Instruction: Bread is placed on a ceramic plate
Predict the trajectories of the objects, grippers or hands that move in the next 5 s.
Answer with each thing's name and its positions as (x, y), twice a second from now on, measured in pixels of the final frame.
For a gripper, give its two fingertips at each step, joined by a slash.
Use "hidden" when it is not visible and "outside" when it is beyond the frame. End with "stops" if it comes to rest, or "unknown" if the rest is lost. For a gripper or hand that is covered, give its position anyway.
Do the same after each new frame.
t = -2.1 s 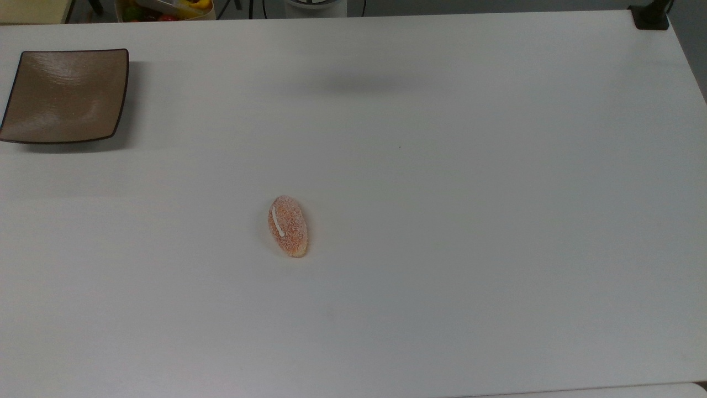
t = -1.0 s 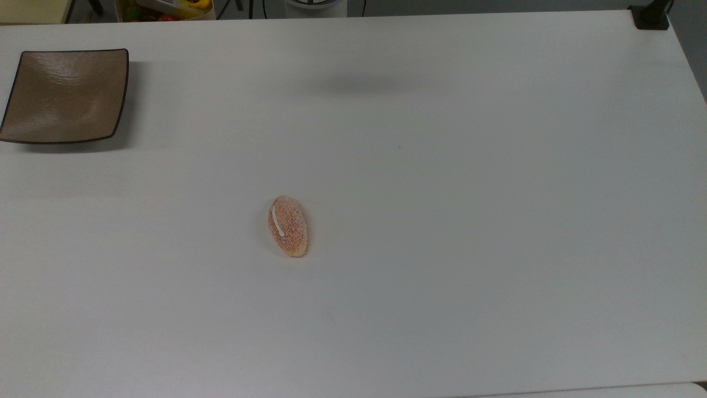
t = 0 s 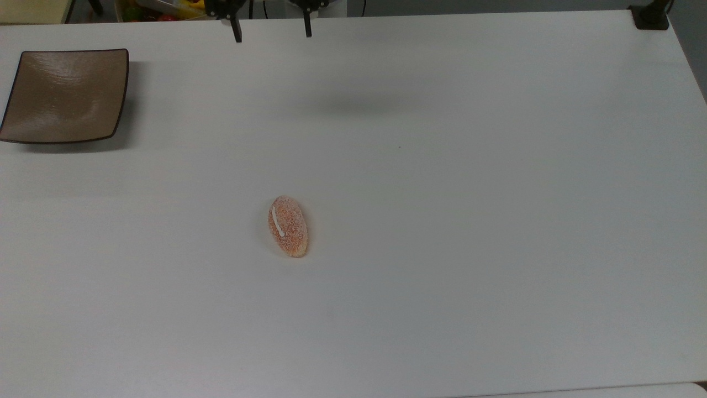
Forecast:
oval sugared bread roll: (288, 227) (288, 227) (288, 227) (288, 227) (288, 227) (288, 227) (288, 227) (285, 230) (284, 227) (273, 202) (246, 138)
gripper: (241, 41)/(305, 36) (231, 98)/(295, 95) (234, 156)/(295, 153) (242, 187)/(299, 184) (254, 213)/(307, 209) (259, 221)/(310, 216) (258, 224)/(306, 218) (272, 227)/(295, 224) (274, 227)/(291, 225) (263, 201)/(282, 199) (238, 133)/(260, 132)

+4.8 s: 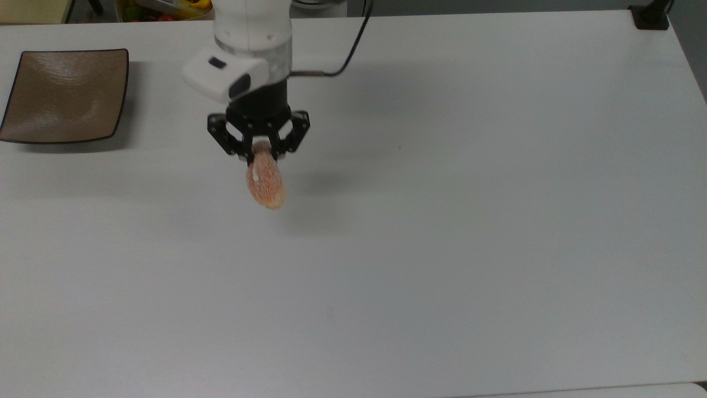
oval sugared bread roll: (265, 179) (226, 96) (149, 65) (93, 67) (73, 88) (74, 100) stops
gripper: (252, 173)/(273, 171) (215, 91)/(236, 89) (131, 60)/(152, 57) (78, 57)/(99, 54) (62, 86)/(83, 85) (69, 94)/(88, 94) (70, 100)/(92, 100) (55, 96)/(104, 97) (43, 76)/(96, 77) (55, 11)/(111, 21) outside

